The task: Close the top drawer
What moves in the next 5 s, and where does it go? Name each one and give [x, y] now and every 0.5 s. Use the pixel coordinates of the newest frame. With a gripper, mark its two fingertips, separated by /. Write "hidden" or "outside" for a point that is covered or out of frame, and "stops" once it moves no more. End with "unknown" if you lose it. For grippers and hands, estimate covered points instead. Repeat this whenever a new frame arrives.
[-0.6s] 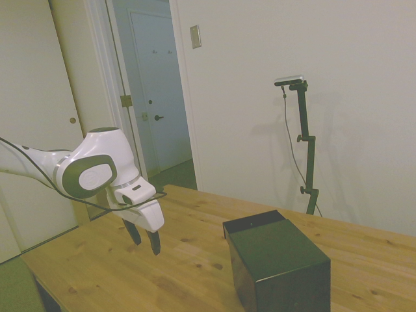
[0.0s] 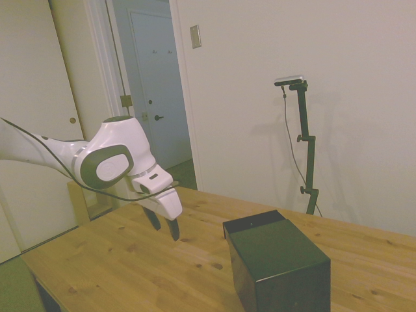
black top drawer: [266, 242] [266, 242] [266, 242] [266, 242] [266, 242] [266, 242] [266, 242] [267, 244] [268, 247] [270, 251] [273, 254]
gripper: [175, 238]/[159, 228] [218, 218]/[202, 209] [248, 211]/[232, 203] [254, 207]/[237, 200] [241, 210]/[229, 203] [240, 212]/[234, 208] [247, 212]/[247, 212] [248, 215]/[248, 215] [250, 219]/[250, 219] [251, 225]/[251, 225] [245, 235]/[245, 235]

